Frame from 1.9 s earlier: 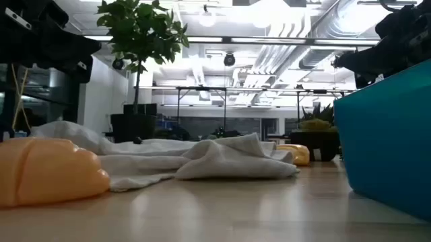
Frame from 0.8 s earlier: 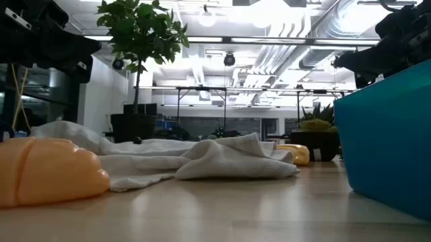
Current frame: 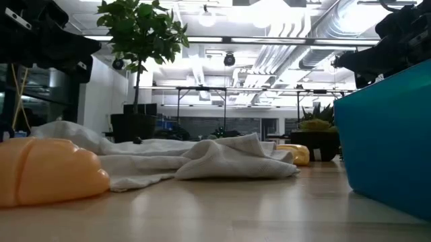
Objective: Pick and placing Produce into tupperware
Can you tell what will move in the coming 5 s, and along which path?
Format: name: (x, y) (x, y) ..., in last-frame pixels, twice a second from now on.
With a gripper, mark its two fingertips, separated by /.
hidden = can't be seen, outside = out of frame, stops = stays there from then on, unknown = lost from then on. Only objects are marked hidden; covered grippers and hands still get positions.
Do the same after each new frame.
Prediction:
robot's right gripper: (337, 63)/(337, 63) (337, 63)/(337, 63) (337, 63)/(337, 63) (337, 62)/(337, 62) (336, 22)/(336, 22) outside outside (334, 9)/(334, 9) (324, 54)/(324, 54) (315, 83)/(316, 83) (315, 85)/(329, 83)

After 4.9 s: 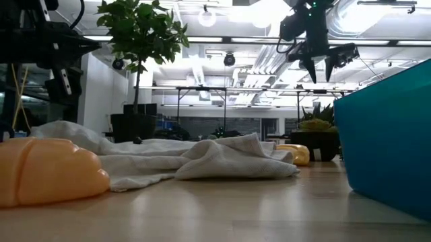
robot's right gripper: (315, 83)/(326, 82) (307, 110)/(323, 111) (310, 118)/(325, 120) (316, 119)/(332, 120) (310, 118)/(332, 121) (307, 128)/(331, 130) (311, 133)/(335, 135) (310, 140)/(334, 141) (309, 144)/(333, 145) stops

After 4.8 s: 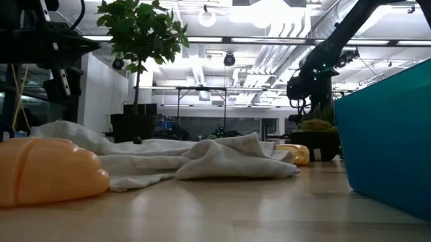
round brown fruit: hidden hidden hidden hidden hidden hidden (299, 120) (274, 90) (271, 54) (291, 7) hidden
robot's right gripper: (311, 146)/(332, 147) (312, 146)/(330, 147) (312, 146)/(329, 147) (311, 148)/(329, 149) (311, 148)/(329, 149) (305, 141)/(322, 143) (295, 121)/(311, 125) (265, 86)/(276, 96) (261, 49)/(270, 63) outside/(286, 13) outside

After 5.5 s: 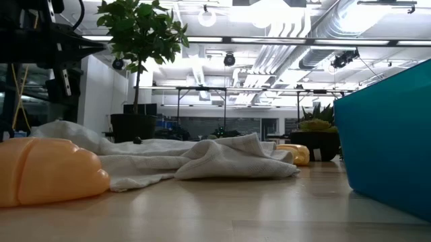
robot's right gripper: outside outside outside outside outside outside outside outside outside outside (307, 5)/(311, 21)

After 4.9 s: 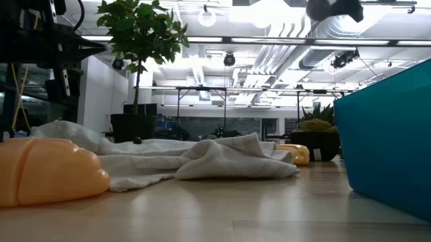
round brown fruit: (319, 9) (293, 1) hidden hidden hidden hidden hidden hidden hidden hidden hidden
robot's left gripper: (106, 39)/(106, 39) (106, 38)/(106, 38) (105, 38)/(105, 38) (104, 38)/(104, 38) (99, 35)/(99, 35) (97, 32)/(97, 32) (97, 32)/(97, 32) (97, 32)/(97, 32) (96, 31)/(96, 31) stops
robot's right gripper: (311, 0)/(315, 17) outside/(289, 5) outside outside outside outside/(391, 13) outside outside outside outside outside

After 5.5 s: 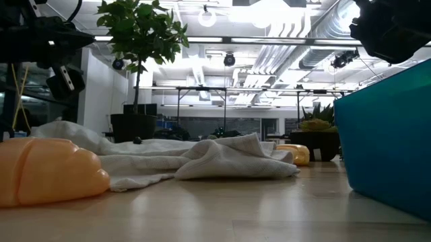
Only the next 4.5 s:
robot's right gripper: outside outside outside outside/(403, 3) (298, 36)/(328, 45) (274, 60)/(300, 64) (277, 89)/(301, 91) (281, 116)/(309, 116) (270, 120)/(298, 121) (273, 129)/(300, 128)

